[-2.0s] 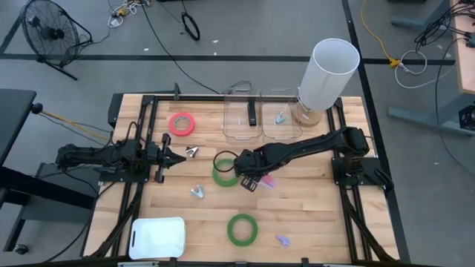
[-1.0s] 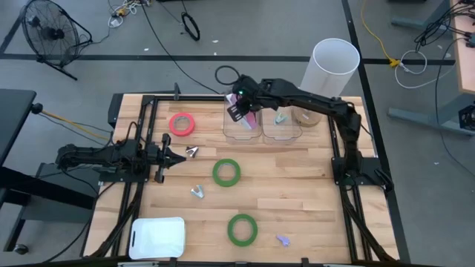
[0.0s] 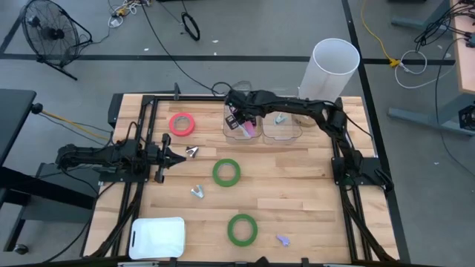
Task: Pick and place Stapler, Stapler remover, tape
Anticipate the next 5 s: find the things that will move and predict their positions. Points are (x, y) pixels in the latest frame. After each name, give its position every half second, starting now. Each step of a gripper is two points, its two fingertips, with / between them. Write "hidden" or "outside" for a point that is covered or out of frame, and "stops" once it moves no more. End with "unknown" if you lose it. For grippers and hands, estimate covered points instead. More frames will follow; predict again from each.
robot's right gripper: (240, 117)/(245, 114) (241, 121)/(246, 118) (237, 123)/(249, 116) (236, 118)/(246, 112) (233, 134)/(240, 128) (253, 172)/(257, 162) (275, 201)/(277, 189) (288, 230)/(292, 216) (288, 249)/(291, 235) stops

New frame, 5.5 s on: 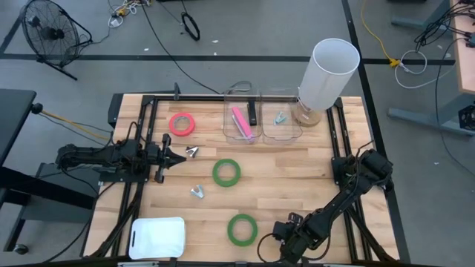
purple staple remover: hidden hidden hidden hidden hidden hidden hidden (282, 116) (282, 117) (282, 117) (281, 130)
robot's right gripper: (282, 249)/(284, 238) (284, 245)/(284, 241) (286, 235)/(286, 231) (286, 203)/(287, 199) (281, 163)/(283, 160) (279, 132)/(281, 129) (277, 119)/(280, 117) (280, 121)/(282, 119) (278, 120)/(281, 118) (279, 119)/(282, 117) (277, 119)/(286, 114)

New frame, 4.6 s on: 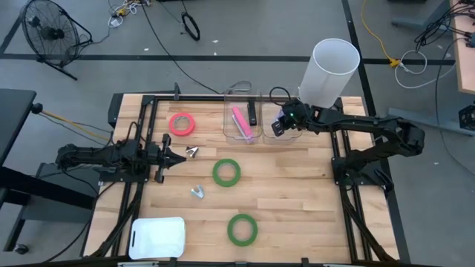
purple staple remover: (282, 117) (281, 133) hidden hidden (281, 137) stops
red tape roll: (182, 124) (182, 124) (182, 124) (182, 124) (182, 124) (182, 124) (182, 124) (182, 125) (181, 127) (176, 147) (168, 178)
robot's left gripper: (186, 159)/(186, 160) (186, 159)/(186, 160) (186, 143)/(186, 144) (186, 126)/(188, 130) (183, 121)/(189, 128) (183, 126)/(187, 133) (183, 127)/(188, 134) (184, 129)/(188, 135) (187, 133)/(188, 135) (181, 137)/(183, 139) (175, 169)/(176, 172)
robot's right gripper: (279, 119)/(282, 117) (275, 121)/(283, 116) (256, 136)/(260, 130) (252, 154)/(255, 146) (253, 167)/(255, 158) stops

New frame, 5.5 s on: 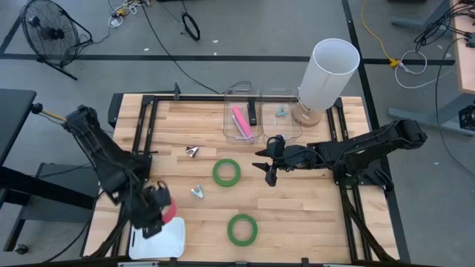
red tape roll: (161, 209) (160, 232) (157, 238) (160, 241) stops
robot's left gripper: (162, 222)/(163, 226) (162, 248)/(162, 252) (159, 250)/(160, 255) (158, 245)/(160, 252) (160, 253)/(160, 254) (156, 263)/(156, 264) (155, 257)/(155, 257) (169, 239)/(169, 239) (201, 197)/(201, 198) (220, 173)/(219, 183) (223, 170)/(222, 181)

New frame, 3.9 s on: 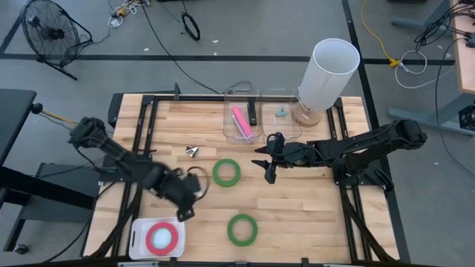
green tape roll: (226, 172) (226, 172) (226, 172) (226, 172) (226, 172) (226, 172) (220, 174) (214, 177) (204, 184) (168, 220) (156, 237)
robot's left gripper: (192, 200)/(193, 201) (217, 176)/(216, 184) (223, 170)/(222, 181) (224, 172)/(223, 183) (225, 176)/(224, 187) (224, 175)/(223, 186) (224, 178)/(223, 189) (222, 181)/(222, 185) (204, 198)/(203, 202) (171, 235)/(171, 240) (160, 251)/(162, 256)

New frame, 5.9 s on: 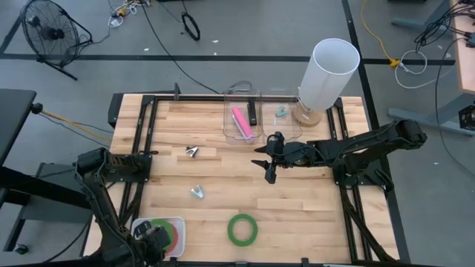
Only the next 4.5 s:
robot's left gripper: (162, 247)/(165, 254) (164, 242)/(167, 251) (173, 216)/(176, 221) (184, 180)/(185, 183) (176, 156)/(176, 156) (177, 146)/(177, 146) (189, 147)/(190, 148) (186, 146)/(191, 149) (187, 145)/(192, 148) (189, 149)/(191, 150)

